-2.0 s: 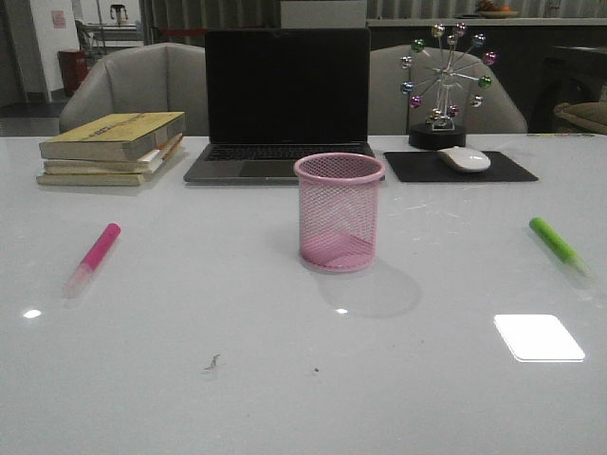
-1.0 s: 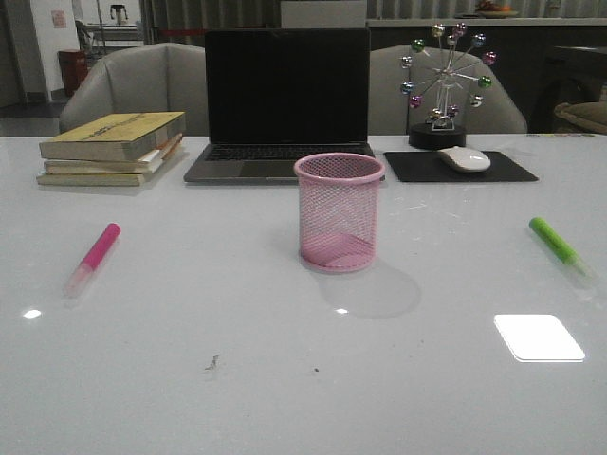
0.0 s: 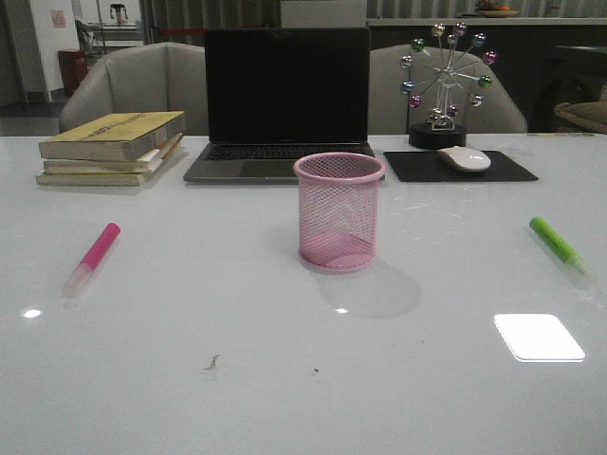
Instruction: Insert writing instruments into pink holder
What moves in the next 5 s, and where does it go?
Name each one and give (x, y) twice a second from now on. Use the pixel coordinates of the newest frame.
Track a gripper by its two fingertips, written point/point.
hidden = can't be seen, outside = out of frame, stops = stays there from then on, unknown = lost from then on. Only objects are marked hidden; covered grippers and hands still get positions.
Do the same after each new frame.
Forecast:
robot's right gripper: outside outside outside outside outside outside outside (573, 160)/outside (568, 199)/outside (558, 236)/outside (562, 238)/(592, 242)

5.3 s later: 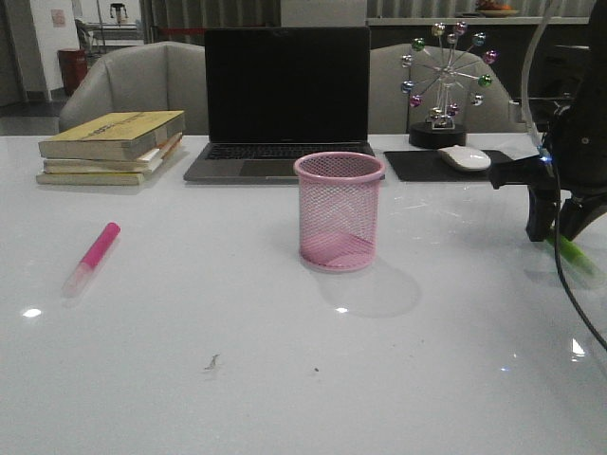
green highlighter pen: (572, 254) (534, 104) (413, 50) (342, 107) (333, 147) (337, 169) (341, 190) stops
robot's left gripper: outside outside outside outside outside outside outside outside outside outside (54, 86)/(86, 84)
robot's right gripper: (562, 235)/(592, 238) (537, 54)/(567, 56) outside (344, 23)/(369, 28) (336, 72)/(360, 75) (347, 34)/(377, 38) outside outside outside outside outside

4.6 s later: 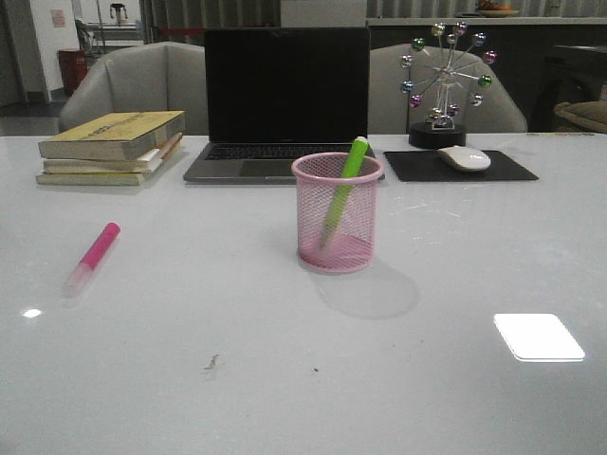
green highlighter pen: (341, 194) (341, 194) (341, 194) (341, 194) (341, 194) (341, 194) (341, 194) (341, 194) (341, 194) (338, 193) (327, 188)
pink highlighter pen: (93, 259) (92, 259) (91, 260) (90, 261) (99, 259) (107, 258) (170, 117) (263, 20) (318, 106) (329, 161) (333, 196)
robot's left gripper: outside (64, 124)/(95, 122) (81, 221)/(110, 219) (95, 248)/(123, 245) (110, 249)/(128, 247) (139, 242)/(156, 241) (191, 81)/(206, 79) outside (333, 43)/(353, 38) (341, 83)/(361, 82) (345, 58)/(385, 59)

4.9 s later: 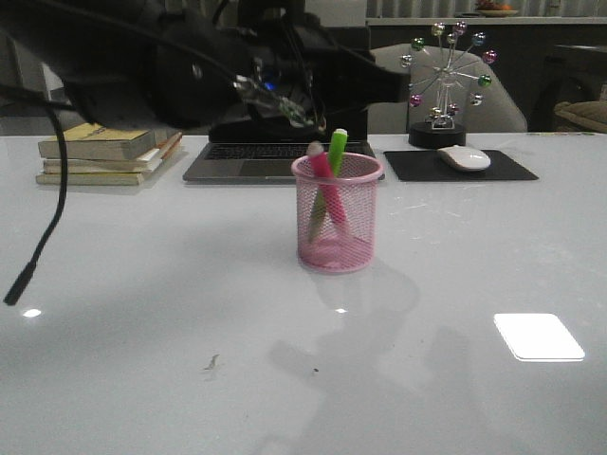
green highlighter pen: (325, 188) (333, 191) stops
pink highlighter pen: (332, 195) (339, 200) stops
robot's left gripper: (344, 87)/(383, 87) outside outside outside outside stops

